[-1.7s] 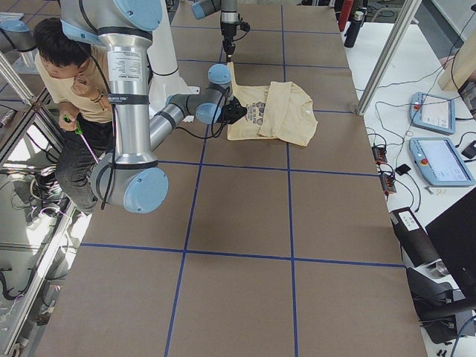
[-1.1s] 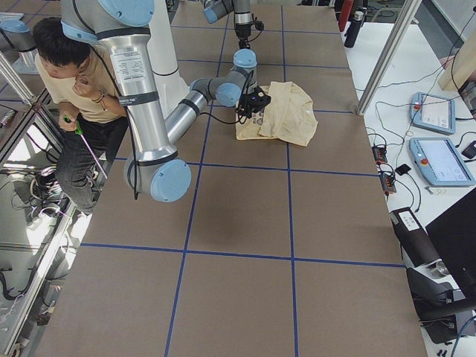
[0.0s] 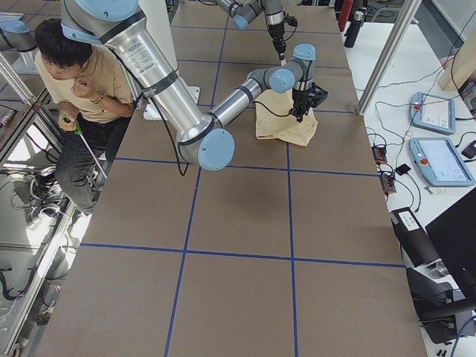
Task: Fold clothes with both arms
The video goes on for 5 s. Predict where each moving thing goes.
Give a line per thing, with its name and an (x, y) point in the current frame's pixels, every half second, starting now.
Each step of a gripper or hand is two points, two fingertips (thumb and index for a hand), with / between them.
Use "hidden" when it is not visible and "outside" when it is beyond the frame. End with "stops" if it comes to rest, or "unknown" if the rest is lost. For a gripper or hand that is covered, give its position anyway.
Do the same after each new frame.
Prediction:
robot's left gripper: (283, 62)/(283, 62) (293, 70)/(293, 70) (299, 76)/(299, 76) (300, 80)/(300, 80) (300, 81)/(300, 81) (299, 82)/(299, 82) (303, 77)/(304, 78) (303, 71)/(305, 73) (299, 68)/(301, 69) stops
robot's right gripper: (301, 122)/(300, 122) (305, 131)/(304, 131) (303, 136)/(303, 136) (302, 138)/(302, 138) (303, 139)/(303, 139) (305, 136)/(303, 138) (310, 131)/(306, 136) (296, 128)/(289, 135) (276, 131)/(266, 140) (269, 131)/(258, 140) (259, 131)/(250, 139)

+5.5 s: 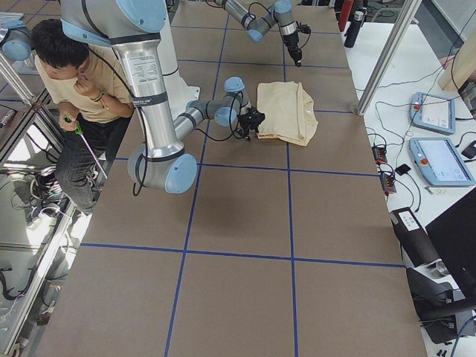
green-handled reacher stick: (85, 144) (85, 144) (83, 148) (81, 154) (78, 159) (78, 160) (78, 161) (79, 160) (83, 155) (85, 152) (85, 150)
hand on the left: (71, 120)/(65, 121) (71, 120)/(65, 121) (69, 121)/(64, 122) (67, 121)/(63, 124) (66, 122)/(61, 125) (64, 123)/(60, 127) (63, 124)/(60, 129) (65, 125)/(62, 130) (70, 124)/(67, 129) (75, 122)/(72, 126) (79, 117)/(76, 121)
hand on the right: (80, 76)/(76, 79) (80, 77)/(75, 80) (80, 96)/(77, 100) (81, 116)/(78, 122) (81, 137)/(80, 144) (80, 144)/(82, 152) (79, 149)/(83, 159) (78, 148)/(82, 160) (76, 140)/(76, 149) (75, 135)/(73, 142) (74, 133)/(72, 140)
robot's right gripper: (256, 134)/(251, 139) (258, 136)/(258, 136) (259, 134)/(259, 134) (260, 131)/(254, 136) (259, 131)/(251, 138) (259, 132)/(251, 138) (256, 136)/(256, 136) (258, 134)/(258, 134) (258, 133)/(258, 133) (262, 130)/(254, 137) (263, 133)/(256, 138)

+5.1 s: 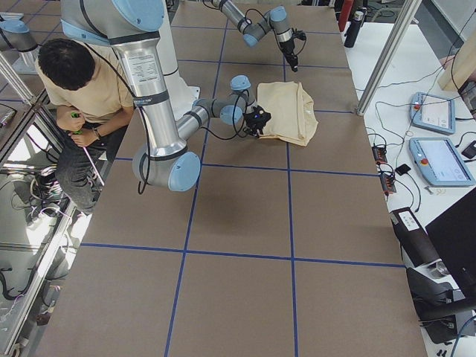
pale yellow T-shirt: (286, 112) (286, 112) (273, 117) (253, 124) (252, 124) (252, 124) (252, 124) (252, 124) (252, 124) (253, 123) (257, 120)
green-handled reacher stick: (86, 150) (86, 149) (85, 156) (83, 168) (83, 170) (82, 170) (83, 166) (86, 158) (88, 149) (88, 150) (87, 152)
hand on the left: (80, 116)/(77, 120) (83, 116)/(80, 120) (90, 116)/(86, 120) (100, 115)/(96, 120) (101, 114)/(97, 119) (102, 113)/(97, 117) (100, 112)/(96, 117) (92, 113)/(89, 118) (80, 118)/(76, 123) (78, 121)/(74, 126) (78, 126)/(74, 130)
hand on the right: (74, 133)/(72, 139) (76, 133)/(73, 139) (77, 131)/(74, 137) (79, 129)/(75, 134) (80, 128)/(76, 132) (81, 127)/(77, 130) (82, 128)/(77, 131) (81, 129)/(77, 132) (79, 131)/(75, 136) (79, 133)/(74, 139) (80, 135)/(74, 143)
robot's left gripper: (294, 71)/(296, 72) (294, 71)/(296, 73) (294, 71)/(296, 73) (289, 71)/(291, 71) (271, 77)/(273, 78) (259, 85)/(262, 87) (254, 88)/(257, 90) (251, 90)/(253, 93) (250, 92)/(251, 93) (252, 92)/(252, 92) (267, 86)/(267, 86)
robot's right gripper: (262, 134)/(258, 138) (260, 134)/(259, 135) (239, 132)/(239, 132) (208, 128)/(207, 128) (205, 118)/(195, 124) (236, 102)/(221, 112) (245, 102)/(231, 112) (246, 102)/(232, 112) (246, 102)/(232, 112) (250, 102)/(235, 111) (251, 101)/(236, 111)

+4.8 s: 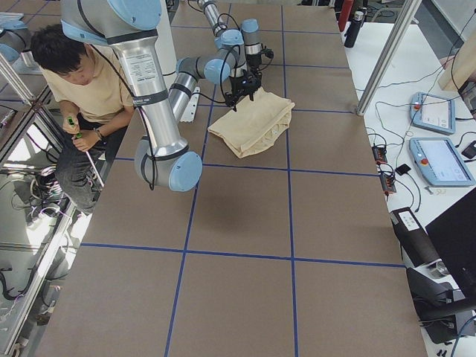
pale yellow T-shirt: (253, 122) (264, 117) (270, 115) (273, 115) stops
green-handled reacher stick: (87, 152) (88, 153) (88, 154) (88, 153) (88, 152) (90, 145) (98, 131) (98, 134) (97, 137) stops
hand on the left: (77, 123)/(73, 128) (80, 130)/(76, 135) (80, 132)/(77, 137) (79, 130)/(75, 136) (79, 127)/(75, 132) (82, 107)/(80, 112) (84, 103)/(84, 109) (84, 109)/(84, 114) (82, 116)/(82, 122) (75, 125)/(77, 131) (72, 131)/(73, 136)
hand on the right: (79, 135)/(74, 141) (81, 137)/(76, 145) (82, 137)/(77, 146) (81, 137)/(77, 145) (82, 136)/(78, 144) (87, 134)/(81, 140) (93, 131)/(88, 137) (96, 134)/(91, 140) (98, 137)/(93, 144) (98, 139)/(95, 147) (97, 134)/(95, 142)
robot's left gripper: (259, 88)/(259, 88) (286, 86)/(286, 86) (309, 92)/(309, 92) (313, 88)/(314, 91) (301, 75)/(303, 78) (291, 66)/(292, 68) stops
robot's right gripper: (251, 101)/(236, 111) (252, 101)/(236, 111) (253, 101)/(238, 111) (259, 100)/(245, 110) (246, 100)/(237, 111) (235, 107)/(236, 115) (236, 112)/(240, 116) (236, 115)/(238, 117) (236, 118)/(238, 119) (236, 119)/(236, 119) (231, 129)/(231, 129)

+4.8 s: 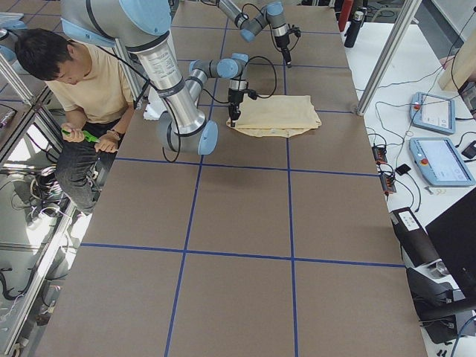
green-handled reacher stick: (94, 140) (96, 139) (96, 139) (86, 142) (81, 145) (80, 147) (80, 149) (82, 151) stops
hand on the left: (71, 132)/(73, 137) (72, 129)/(73, 135) (73, 126)/(73, 131) (73, 114)/(68, 118) (71, 112)/(66, 117) (67, 114)/(64, 120) (67, 118)/(63, 124) (71, 124)/(66, 129) (74, 126)/(70, 131) stops
hand on the right: (99, 140)/(96, 149) (95, 123)/(92, 130) (90, 106)/(89, 111) (83, 81)/(80, 80) (82, 74)/(78, 70) (82, 75)/(79, 71) (82, 76)/(79, 73) (83, 79)/(78, 75) (86, 80)/(81, 77) stops
robot's right gripper: (233, 126)/(233, 126) (234, 127)/(234, 127) (237, 119)/(235, 123) (244, 118)/(236, 124) (242, 121)/(233, 126) stops

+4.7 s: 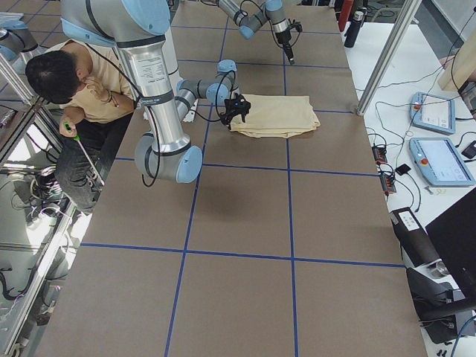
robot's left gripper: (291, 62)/(293, 65) (291, 62)/(292, 64) (291, 62)/(292, 64) (290, 62)/(292, 65) (291, 61)/(292, 64) (290, 60)/(292, 63) (288, 61)/(290, 64) (264, 76)/(268, 77) (240, 88)/(244, 89) (232, 93)/(236, 94) (230, 95)/(234, 97)

